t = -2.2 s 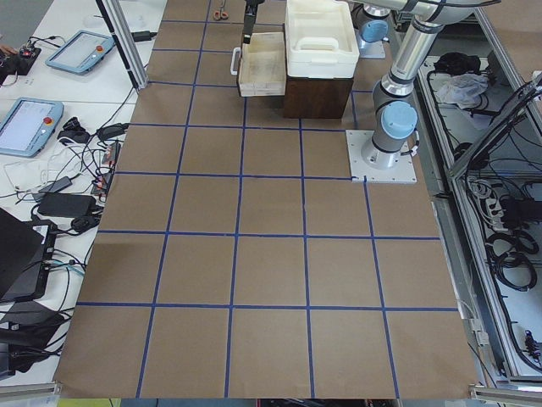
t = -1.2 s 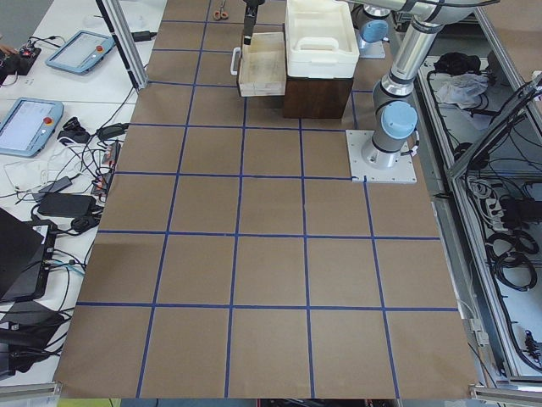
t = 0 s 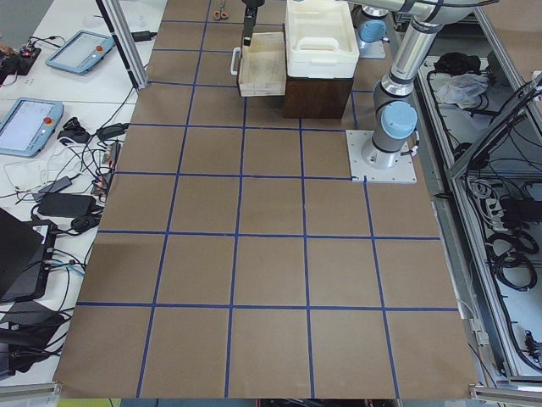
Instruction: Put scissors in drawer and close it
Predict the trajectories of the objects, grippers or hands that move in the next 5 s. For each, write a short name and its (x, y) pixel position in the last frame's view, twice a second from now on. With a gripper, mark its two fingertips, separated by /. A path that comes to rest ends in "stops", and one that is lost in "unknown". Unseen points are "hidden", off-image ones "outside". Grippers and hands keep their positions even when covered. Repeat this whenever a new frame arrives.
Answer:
robot's right gripper: outside outside outside outside outside outside outside outside (235, 0)/outside (233, 4)/(217, 2) (233, 8)/(218, 6)

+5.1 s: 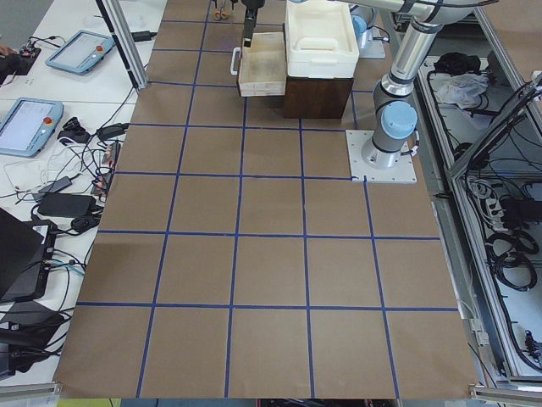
orange-handled scissors: (221, 11) hidden hidden hidden hidden hidden hidden (252, 33) (252, 38) (253, 47) (253, 56)
robot's right gripper: (233, 8)/(218, 7) (232, 10)/(218, 9) (229, 11)/(222, 11) (224, 1)/(222, 1) outside outside outside (255, 22)/(252, 21) (262, 41)/(259, 40) (263, 52)/(260, 51) (260, 58)/(257, 57)

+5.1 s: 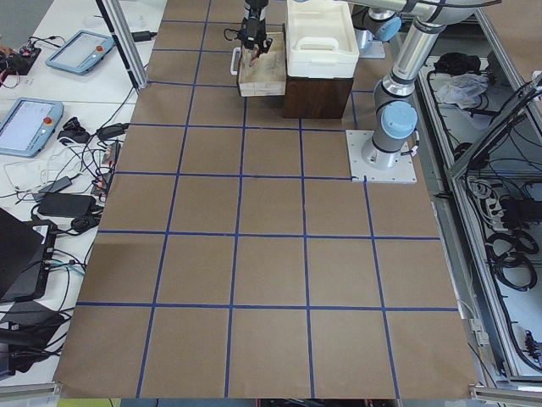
robot's left gripper: (250, 47)/(254, 31) (250, 47)/(253, 31) (250, 48)/(253, 31) (250, 47)/(253, 31) (250, 47)/(253, 31) (251, 47)/(254, 31) (251, 46)/(254, 30) (251, 47)/(254, 31) (251, 47)/(254, 31) (249, 48)/(252, 32) (222, 54)/(227, 39)
robot's right gripper: (260, 58)/(257, 58) (262, 55)/(250, 51) (259, 41)/(242, 31) (246, 6)/outside outside outside outside outside stops

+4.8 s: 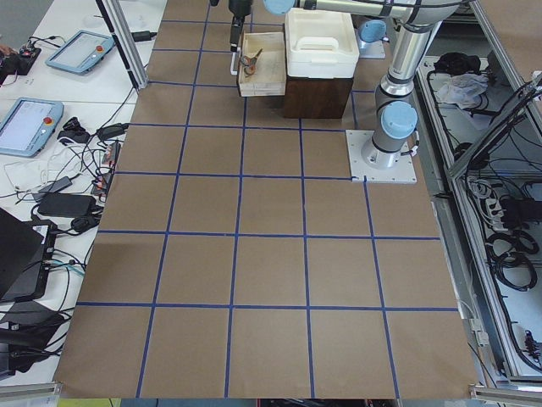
robot's left gripper: (235, 52)/(239, 36) (206, 55)/(211, 40) (200, 65)/(205, 51) (211, 75)/(216, 62) (215, 77)/(222, 64) (216, 78)/(224, 64) (216, 77)/(223, 63) (220, 79)/(226, 64) (224, 78)/(230, 63) (228, 77)/(234, 61) (233, 75)/(239, 59)

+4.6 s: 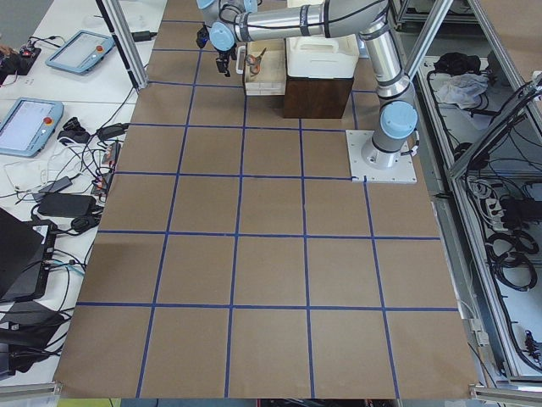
orange-handled scissors: (256, 61) (257, 61) (257, 61) (257, 61) (257, 61) (261, 61) (266, 61) (269, 61) hidden hidden hidden
wooden drawer with white handle: (266, 64) (267, 64) (268, 64) (268, 64) (268, 64) (271, 64) (277, 64) (283, 63) (290, 63) (296, 63) (299, 63)
robot's left gripper: (230, 76)/(236, 61) (234, 74)/(240, 59) (227, 72)/(232, 55) (224, 77)/(229, 61) (228, 78)/(233, 62) (234, 77)/(238, 61) (240, 76)/(244, 60) (248, 76)/(252, 60) (256, 77)/(260, 61) (262, 76)/(266, 61) (265, 76)/(268, 61)

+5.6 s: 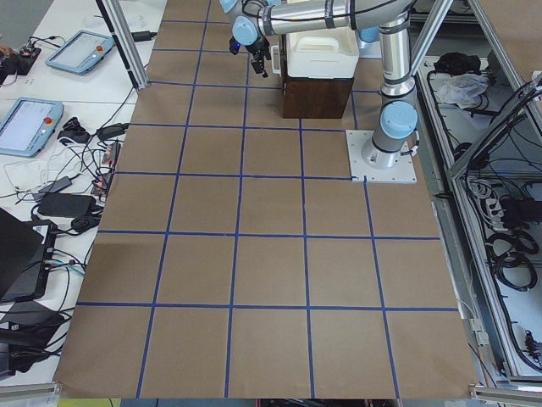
robot's left gripper: (267, 77)/(271, 62) (268, 77)/(271, 61) (268, 76)/(272, 61) (264, 73)/(268, 57) (249, 62)/(252, 46) (242, 65)/(242, 48) (248, 62)/(247, 45) (247, 59)/(246, 41) (247, 56)/(247, 38) stops

